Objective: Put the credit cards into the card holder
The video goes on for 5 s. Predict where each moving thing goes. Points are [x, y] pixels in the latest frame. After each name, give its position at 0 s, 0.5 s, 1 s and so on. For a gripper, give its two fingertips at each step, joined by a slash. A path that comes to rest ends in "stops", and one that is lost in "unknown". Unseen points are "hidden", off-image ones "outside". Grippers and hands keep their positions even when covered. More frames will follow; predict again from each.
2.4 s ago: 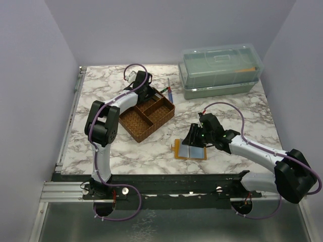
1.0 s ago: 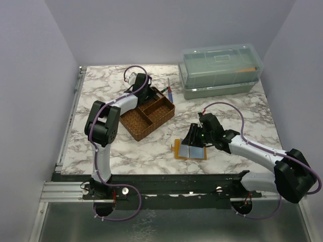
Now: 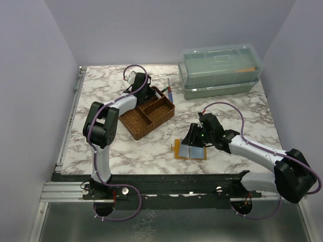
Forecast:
robot's left gripper: [154, 93]/[154, 92] [154, 93]/[155, 92] [155, 91]/[155, 91] [156, 88]/[156, 88] [156, 88]/[156, 88] [158, 92]/[158, 92] [157, 92]/[159, 90] [158, 91]/[158, 91] [160, 91]/[160, 91] [160, 91]/[160, 91] [162, 88]/[162, 88]

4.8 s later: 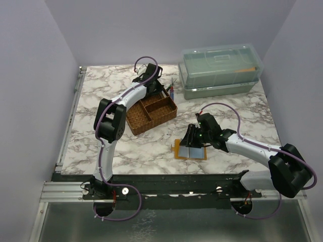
gold credit card: hidden [156, 97] [156, 97] [156, 97] [157, 97] [158, 97] [159, 96] [160, 94] [161, 93] [156, 96] [150, 99]
blue and red screwdriver: [172, 90] [172, 90] [172, 90] [172, 90] [172, 90] [172, 90] [173, 90] [176, 91] [179, 92] stops
robot's left gripper: [161, 90]/[161, 90] [162, 84]/[162, 84] [155, 89]/[162, 84] [159, 94]/[163, 90] [161, 92]/[162, 90] [161, 91]/[162, 90] [161, 89]/[162, 88] [162, 84]/[162, 84] [168, 93]/[168, 93] [160, 95]/[167, 93] [157, 94]/[168, 90]
robot's right gripper: [180, 144]/[185, 145] [180, 144]/[185, 145] [180, 144]/[185, 145] [180, 143]/[185, 144] [180, 143]/[185, 144] [180, 143]/[185, 144] [180, 143]/[185, 144] [180, 143]/[185, 144] [187, 139]/[192, 140] stops

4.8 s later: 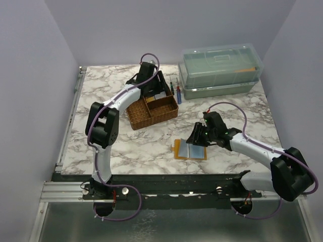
brown wicker basket: [151, 107] [151, 108] [150, 108] [150, 108] [145, 116] [139, 124] stops
silver credit card: [160, 95] [160, 95] [159, 95] [159, 96] [154, 103] [149, 112] stops
gold credit card: [150, 99] hidden hidden [150, 100] hidden hidden [139, 116] [139, 116] hidden hidden [139, 116]
robot's left gripper: [160, 92]/[168, 88] [154, 98]/[165, 94] [144, 103]/[157, 100] [141, 118]/[151, 117] [137, 133]/[142, 132] [130, 123]/[145, 118] [142, 109]/[153, 103] [142, 112]/[153, 106] [140, 117]/[153, 111] [140, 112]/[153, 106] [141, 114]/[153, 108]
robot's right gripper: [187, 141]/[192, 143] [187, 140]/[192, 142] [187, 138]/[193, 140] [186, 133]/[194, 134] [187, 130]/[196, 131] [189, 120]/[199, 119] [194, 118]/[205, 117] [197, 118]/[208, 118] stops

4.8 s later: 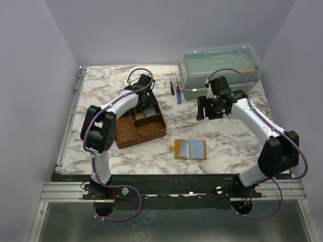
silver credit card: [149, 112] [149, 112] [151, 111] [151, 111] [143, 114] [145, 110] [151, 107] [170, 128] [184, 147] [185, 151] [184, 152]
gold credit card: [139, 116] [139, 116] [141, 115] [141, 115] [146, 113] [146, 114] [144, 112] hidden hidden [144, 112] [144, 112]
robot's left gripper: [141, 112]/[153, 106] [142, 115]/[152, 110] [147, 111]/[149, 110] [146, 110]/[148, 109] [146, 109]/[146, 109] [145, 106]/[145, 106] [150, 100]/[150, 100] [170, 121]/[170, 121] [182, 143]/[182, 143] [186, 146]/[186, 146] [185, 148]/[185, 148]
robot's right gripper: [198, 119]/[209, 119] [198, 119]/[209, 119] [198, 119]/[209, 119] [198, 120]/[209, 119] [198, 120]/[209, 120] [198, 120]/[209, 120] [192, 121]/[202, 122] [186, 133]/[191, 136] [196, 140]/[199, 142] [201, 144]/[201, 144] [200, 143]/[200, 143]

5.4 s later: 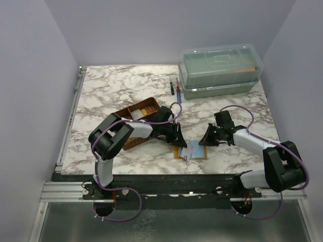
silver credit card: [186, 152] [187, 150] [188, 149] [189, 148] [191, 147] [192, 147] [193, 148] [195, 148] stops
robot's left gripper: [187, 146]/[187, 146] [187, 143]/[187, 143] [187, 143]/[187, 143] [188, 142]/[188, 142] [190, 142]/[190, 142] [191, 142]/[192, 142] [191, 143]/[196, 143] [192, 144]/[200, 144] [195, 145]/[204, 145] [190, 146]/[199, 145] [193, 147]/[200, 147]
robot's right gripper: [200, 143]/[200, 143] [200, 143]/[200, 143] [200, 143]/[200, 143] [203, 144]/[205, 145] [202, 147]/[203, 148] stops

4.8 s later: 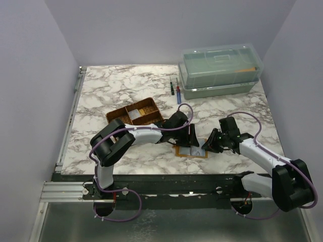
silver credit card: [196, 149] [197, 149] [198, 149] [198, 149] [198, 149] [198, 149] hidden hidden [186, 148] stops
robot's left gripper: [191, 146]/[199, 146] [191, 146]/[199, 146] [195, 148]/[196, 148] [193, 150]/[193, 150] [193, 150]/[193, 150] [192, 150]/[193, 150] [191, 148]/[192, 148] [178, 135]/[181, 135] [145, 115]/[158, 110] [143, 102]/[154, 97] [136, 111]/[145, 107]
robot's right gripper: [202, 147]/[205, 149] [203, 146]/[205, 148] [202, 146]/[204, 148] [201, 147]/[204, 149] [200, 147]/[204, 149] [198, 146]/[201, 148] [193, 146]/[196, 148] [181, 148]/[186, 150] [188, 131]/[198, 132] [192, 130]/[203, 130] [205, 126]/[216, 128]

